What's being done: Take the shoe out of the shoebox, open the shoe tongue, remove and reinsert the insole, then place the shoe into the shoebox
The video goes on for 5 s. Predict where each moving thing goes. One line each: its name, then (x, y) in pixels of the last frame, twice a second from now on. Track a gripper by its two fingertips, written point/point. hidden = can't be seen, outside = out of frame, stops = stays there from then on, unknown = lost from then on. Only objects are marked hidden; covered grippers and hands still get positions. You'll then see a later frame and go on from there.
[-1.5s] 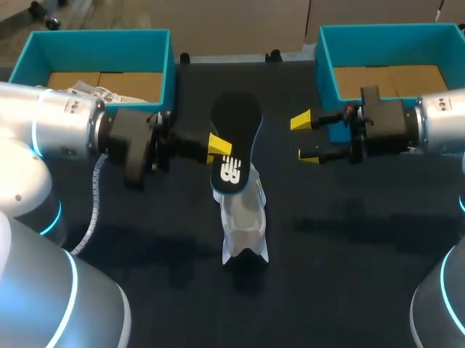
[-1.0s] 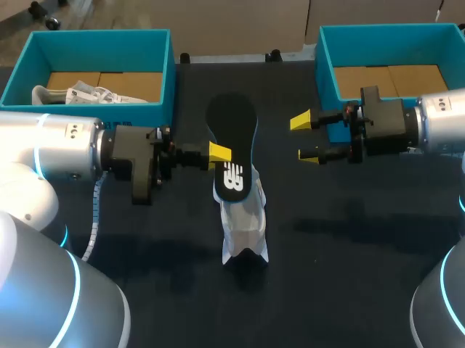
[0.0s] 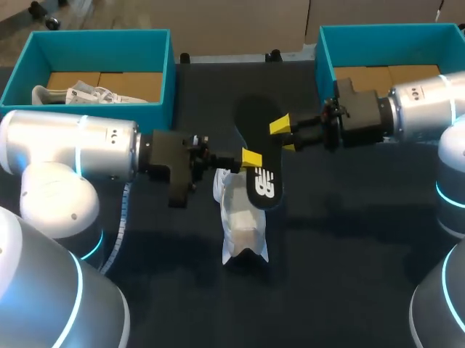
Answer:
black and blue insole: (262, 151) (264, 152) (267, 153) (269, 155) (268, 158) (266, 160) (264, 163) (263, 164) stops
robot's left gripper: (259, 162)/(259, 163) (266, 164)/(265, 165) (268, 167)/(265, 172) (252, 153)/(236, 173) (248, 142)/(226, 168) (246, 137)/(221, 165) (252, 131)/(220, 160) (259, 123)/(222, 151) (268, 128)/(224, 147) (273, 132)/(226, 145) (278, 131)/(231, 142)
robot's right gripper: (270, 132)/(274, 143) (271, 134)/(272, 137) (272, 137)/(272, 138) (275, 142)/(275, 143) (274, 145)/(274, 146) (271, 147)/(271, 148) (270, 149)/(270, 150) (269, 152)/(269, 153) (267, 154)/(267, 155) (266, 152)/(266, 153) (266, 149)/(266, 150)

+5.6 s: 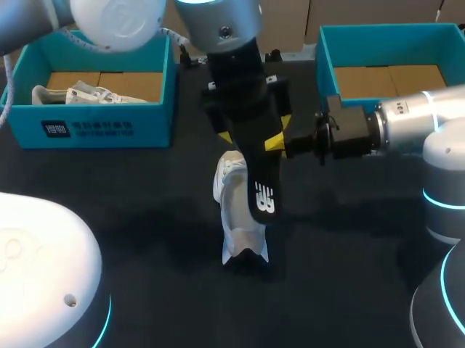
black and blue insole: (259, 162) (259, 162) (260, 162) (263, 162) (267, 161) (270, 162) (262, 163) (253, 164) (247, 165) (244, 165) (243, 166)
robot's left gripper: (280, 125)/(233, 138) (270, 128)/(226, 146) (256, 123)/(215, 145) (242, 128)/(211, 152) (231, 139)/(212, 164) (221, 139)/(214, 165) (225, 132)/(223, 160) (231, 131)/(231, 155) (240, 134)/(239, 149) (246, 136)/(245, 144) (245, 140)/(245, 142)
robot's right gripper: (266, 148)/(266, 149) (265, 148)/(265, 149) (266, 148)/(266, 149) (269, 148)/(269, 149) (274, 147)/(274, 148) (275, 149)/(275, 150) (267, 142)/(268, 143) (257, 151)/(257, 152) (253, 151)/(253, 152) (249, 149)/(249, 150) (249, 149)/(249, 150)

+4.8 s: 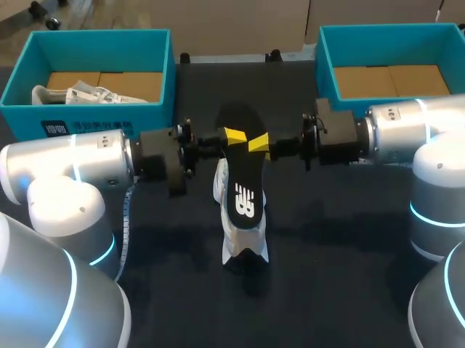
black and blue insole: (243, 165) (243, 168) (242, 171) (240, 172) (240, 170) (234, 160) (223, 150) (215, 148) (216, 154) stops
robot's left gripper: (245, 138)/(245, 142) (246, 142)/(246, 144) (245, 148)/(245, 150) (243, 148)/(243, 150) (243, 148)/(243, 150) (238, 142)/(238, 146) (231, 139)/(231, 143) (221, 144)/(222, 147) (222, 151)/(222, 154) (223, 153)/(224, 156) (222, 157)/(222, 160)
robot's right gripper: (249, 149)/(249, 150) (252, 148)/(254, 156) (271, 159)/(284, 178) (286, 168)/(299, 171) (290, 164)/(303, 165) (305, 180)/(314, 165) (310, 190)/(316, 170) (311, 188)/(318, 165) (313, 207)/(322, 171) (309, 203)/(319, 167) (306, 211)/(310, 172)

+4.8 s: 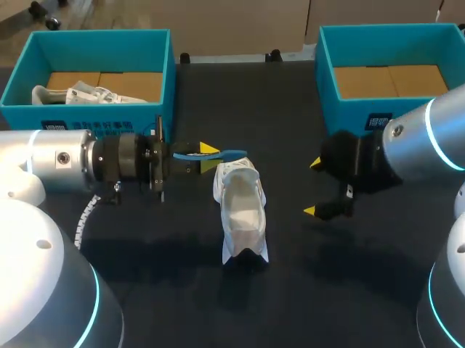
black and blue insole: (214, 156) (214, 158) (214, 160) (215, 164) (216, 168) (219, 176) (224, 184) (228, 193) (232, 197) (235, 200) (238, 204)
robot's left gripper: (222, 155)/(222, 159) (221, 160)/(221, 163) (221, 161)/(221, 164) (220, 163)/(220, 166) (221, 169)/(221, 172) (223, 173)/(223, 176) (227, 185)/(228, 189) (233, 197)/(233, 200) (239, 199)/(239, 201) (244, 200)/(244, 203) (244, 211)/(244, 213)
robot's right gripper: (309, 210)/(315, 170) (292, 213)/(295, 173) (278, 217)/(280, 178) (279, 219)/(279, 180) (274, 213)/(270, 175) (269, 215)/(264, 177) stops

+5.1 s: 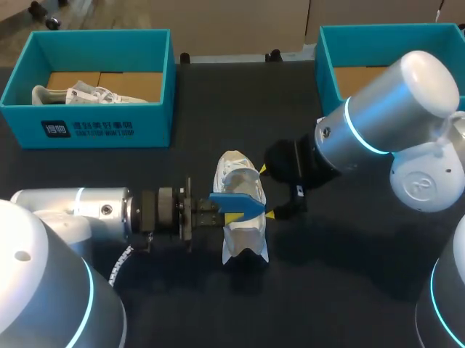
black and blue insole: (239, 204) (241, 206) (242, 209) (242, 211) (244, 214) (244, 212) (243, 211) (243, 210) (244, 210) (245, 210) (245, 205)
robot's left gripper: (243, 211)/(243, 213) (243, 209)/(243, 212) (245, 208)/(245, 211) (246, 209)/(246, 211) (246, 208)/(246, 211) (244, 207)/(244, 209) (247, 200)/(247, 209) (246, 194)/(246, 208) (243, 197)/(243, 208) (241, 210)/(241, 212) (242, 207)/(242, 209)

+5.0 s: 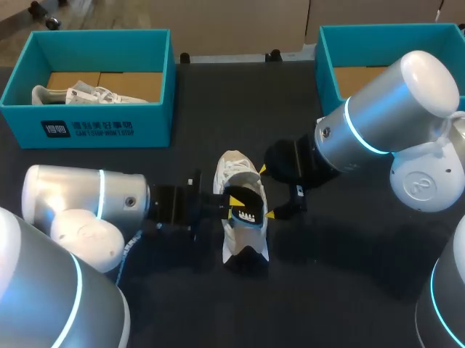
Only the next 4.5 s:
black and blue insole: (245, 205) (243, 202) (244, 202) (244, 198) (244, 196) stops
robot's left gripper: (242, 207)/(242, 209) (240, 206)/(240, 208) (244, 198)/(244, 212) (243, 209)/(243, 211) (244, 205)/(244, 207) (247, 198)/(247, 207) (247, 205)/(246, 208) (248, 204)/(248, 206) (248, 202)/(248, 205) (249, 193)/(246, 208)

